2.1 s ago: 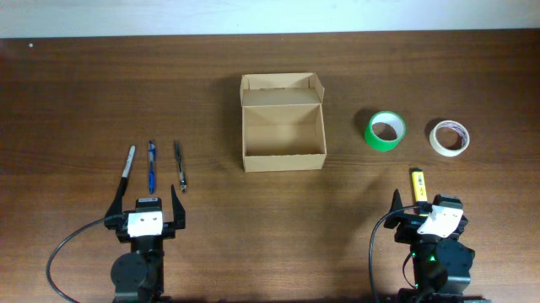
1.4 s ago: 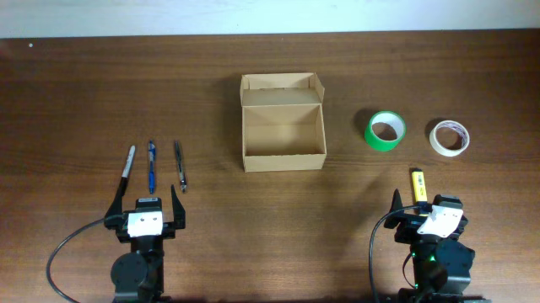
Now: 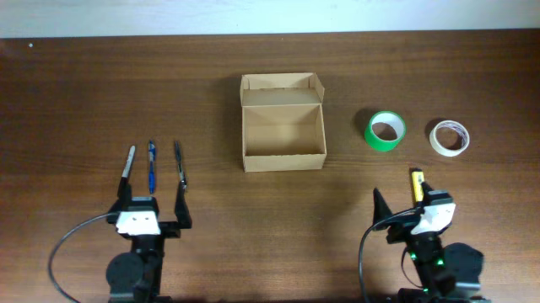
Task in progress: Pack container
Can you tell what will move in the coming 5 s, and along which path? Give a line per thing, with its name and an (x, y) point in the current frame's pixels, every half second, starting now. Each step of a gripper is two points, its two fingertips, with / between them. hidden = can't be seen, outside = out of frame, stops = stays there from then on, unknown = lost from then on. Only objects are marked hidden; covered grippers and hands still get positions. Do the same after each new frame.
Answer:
green tape roll: (385, 131) (385, 131) (385, 131) (385, 131) (385, 131) (385, 131) (385, 121) (337, 111) (279, 118) (272, 128) (270, 121)
robot's left gripper: (131, 185)/(178, 184) (96, 117)/(149, 115) (99, 99)/(142, 94) (111, 111)/(151, 105) stops
robot's right gripper: (378, 191)/(421, 184) (404, 111)/(454, 106) (408, 77)/(456, 85) (388, 110)/(423, 118) (394, 123)/(425, 131) (390, 136)/(410, 141) (398, 140)/(398, 140) (362, 62)/(362, 61) (279, 115)/(280, 114) (280, 116)/(281, 116) (278, 112)/(278, 112)

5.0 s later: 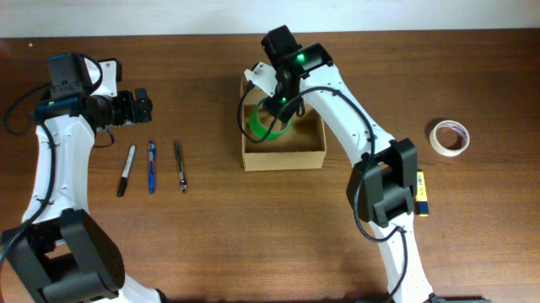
green tape roll: (270, 120) (269, 128) (268, 134) stops
white tape roll: (449, 138) (449, 138) (449, 138) (449, 138) (449, 138) (449, 138) (451, 140) (391, 74) (323, 65) (273, 111) (268, 120)
robot's right gripper: (278, 111)/(278, 111) (277, 125)/(281, 120) (272, 125)/(280, 114) (494, 44)/(530, 49) (459, 124)/(480, 135) (456, 134)/(476, 145) (463, 150)/(464, 150) (462, 108)/(463, 109) (306, 57)/(306, 57) (284, 103)/(284, 103) (279, 111)/(279, 110)

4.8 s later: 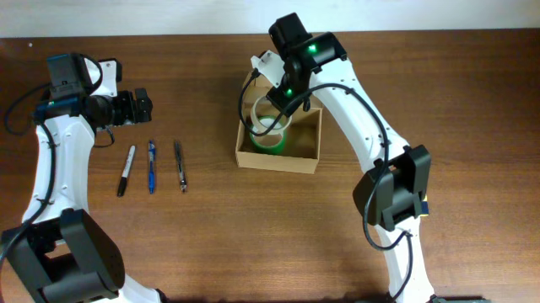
white tape roll: (271, 114) (264, 129) (265, 135) stops
yellow highlighter: (419, 192) (419, 192) (419, 192) hidden (419, 192) (419, 192) (419, 192) (386, 156) (351, 117) (319, 92) (300, 118)
robot's right gripper: (281, 105)/(281, 105) (274, 120)/(275, 119) (273, 127)/(279, 119) (312, 63)/(332, 50) (418, 135)/(455, 134) (408, 181)/(440, 181) (403, 196)/(425, 197) (413, 195)/(417, 195) (414, 131)/(416, 131) (306, 91)/(307, 89) (287, 124)/(287, 122)

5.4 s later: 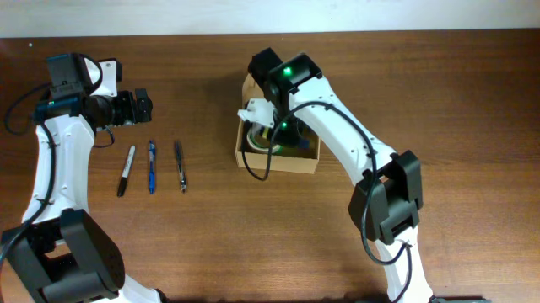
yellow highlighter: (285, 138) (285, 149) (285, 157) hidden hidden hidden hidden hidden hidden hidden hidden
black and grey marker: (126, 171) (126, 171) (126, 171) (126, 171) (126, 171) (126, 171) (126, 171) (126, 171) (126, 171) (125, 165) (124, 149)
robot's left gripper: (112, 111)/(151, 105) (112, 111)/(151, 105) (112, 111)/(151, 105) (112, 111)/(151, 105) (113, 110)/(152, 105) (123, 138)/(157, 131) (96, 151)/(137, 150) (113, 169)/(149, 170) (107, 174)/(141, 173) (118, 173)/(144, 173) (125, 173)/(132, 173)
robot's right gripper: (286, 142)/(287, 140) (285, 153)/(286, 151) (284, 163)/(287, 153) (284, 143)/(294, 121) (448, 67)/(500, 68) (475, 91)/(520, 110) stops

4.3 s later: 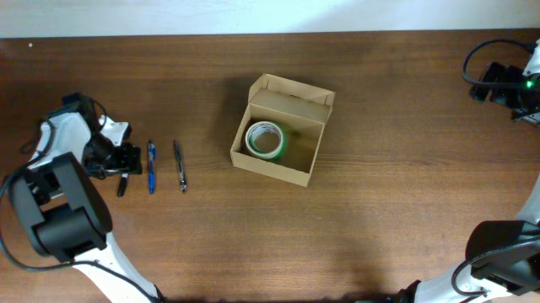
black and grey marker: (126, 171) (125, 155) (124, 139) (125, 102) hidden (278, 150) (279, 148) (277, 155) (275, 160) hidden hidden
robot's left gripper: (117, 174)/(143, 172) (122, 173)/(139, 173) (128, 173)/(128, 173) (144, 77)/(144, 78) (276, 113)/(276, 113) (276, 151)/(276, 151) (278, 148)/(278, 149) (277, 155)/(277, 156) (272, 159)/(272, 161) (271, 142)/(271, 155) (176, 42)/(194, 57)

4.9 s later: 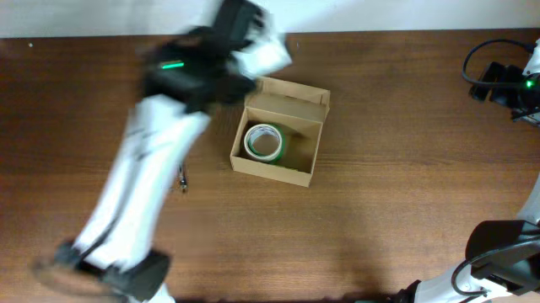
blue pen: hidden hidden hidden (152, 163) (152, 154) (153, 144) (184, 142) (237, 144) (277, 148) (273, 157) hidden
robot's left gripper: (227, 57)/(239, 75) (136, 132)/(159, 133) (136, 164)/(159, 160) (139, 173)/(161, 168) (148, 176)/(163, 173) (155, 173)/(156, 173) (160, 69)/(160, 69) (275, 129)/(275, 130) (272, 150)/(272, 150) (271, 159)/(271, 159) (274, 145)/(273, 159)

